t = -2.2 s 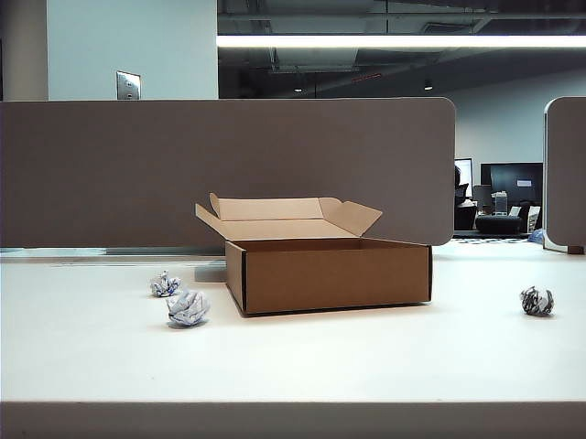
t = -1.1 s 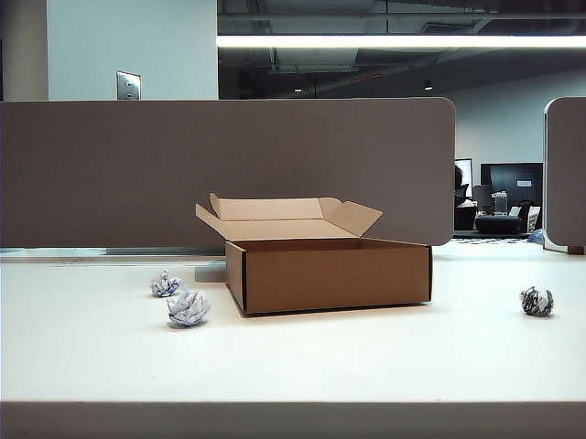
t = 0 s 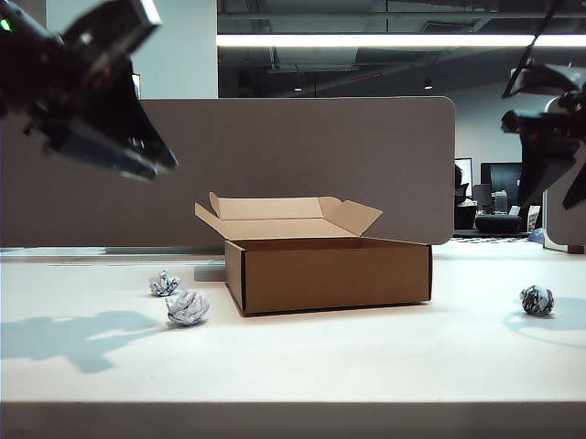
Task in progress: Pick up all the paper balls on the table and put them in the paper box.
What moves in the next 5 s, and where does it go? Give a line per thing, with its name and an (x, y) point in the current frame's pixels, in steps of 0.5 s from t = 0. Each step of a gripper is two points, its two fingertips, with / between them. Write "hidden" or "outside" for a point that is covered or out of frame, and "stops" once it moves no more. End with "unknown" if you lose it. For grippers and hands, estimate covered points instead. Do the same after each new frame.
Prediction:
black-and-white paper ball: (537, 302) (537, 302) (537, 302) (537, 302) (537, 302) (537, 302) (539, 302) (542, 302) (543, 302) (534, 275) (508, 201)
robot's left gripper: (152, 179)/(172, 171) (156, 245)/(181, 245) (186, 284)/(212, 291) (180, 292)/(208, 301) (174, 318)/(201, 328) (177, 316)/(204, 326) (179, 303)/(208, 313) (181, 314)/(204, 322) (182, 314)/(204, 322) (194, 258)/(216, 260) (214, 176)/(234, 174)
robot's right gripper: (521, 204)/(564, 206) (512, 238)/(573, 239) (514, 242)/(575, 242) (502, 270)/(563, 272) (490, 284)/(550, 282) (510, 300)/(569, 297) (519, 304)/(569, 301) (528, 311)/(553, 310) (528, 312)/(555, 310) (531, 304)/(556, 302) (495, 213)/(518, 213)

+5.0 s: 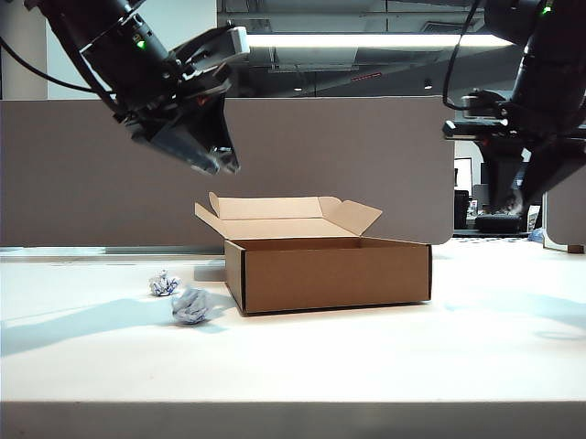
large white paper ball: (192, 306) (192, 306) (192, 306) (192, 306) (191, 305) (198, 283) (214, 257) (269, 252) hidden hidden hidden
small blue-marked paper ball: (165, 284) (165, 284) (165, 284) (165, 284) hidden hidden (165, 284) (165, 284) (165, 284) (161, 285) (149, 285)
black-and-white paper ball: (509, 201) (447, 194) (378, 183) hidden hidden hidden hidden hidden hidden hidden hidden
robot's left gripper: (215, 174)/(235, 173) (217, 188)/(238, 186) (201, 246)/(222, 246) (190, 292)/(211, 291) (187, 313)/(209, 315) (194, 319)/(201, 320) (221, 206)/(229, 206) (264, 189)/(292, 180) (196, 202)/(223, 203) (168, 275)/(196, 281) (144, 271)/(172, 282)
robot's right gripper: (494, 212)/(517, 212) (413, 190)/(433, 194) (355, 190)/(393, 199) (353, 177)/(395, 185) (359, 182)/(401, 187) (361, 183)/(402, 188) (369, 188)/(407, 190) (373, 173)/(412, 175) (387, 142)/(427, 142) (400, 137)/(440, 136) (402, 138)/(442, 136)

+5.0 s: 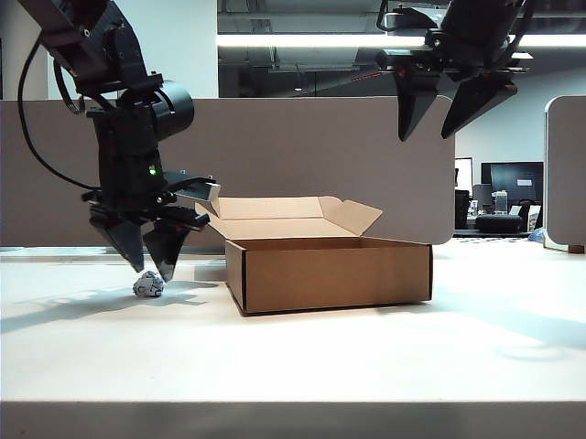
small blue-marked paper ball: (148, 285) (149, 286) (153, 286) (160, 285) (161, 282) (176, 258) (248, 199) hidden hidden hidden hidden
robot's left gripper: (142, 270)/(170, 281) (136, 275)/(162, 285) (141, 290)/(161, 297) (150, 288)/(174, 295) (158, 283)/(180, 288) (158, 272)/(176, 276) (259, 182)/(277, 175) (265, 187)/(293, 176) (222, 30)/(224, 29) outside outside
robot's right gripper: (402, 138)/(443, 136) (402, 138)/(442, 136) (403, 139)/(443, 137) (403, 139)/(444, 137) (403, 139)/(444, 137) (403, 139)/(444, 137) (403, 139)/(444, 137) (405, 129)/(446, 128) outside outside outside

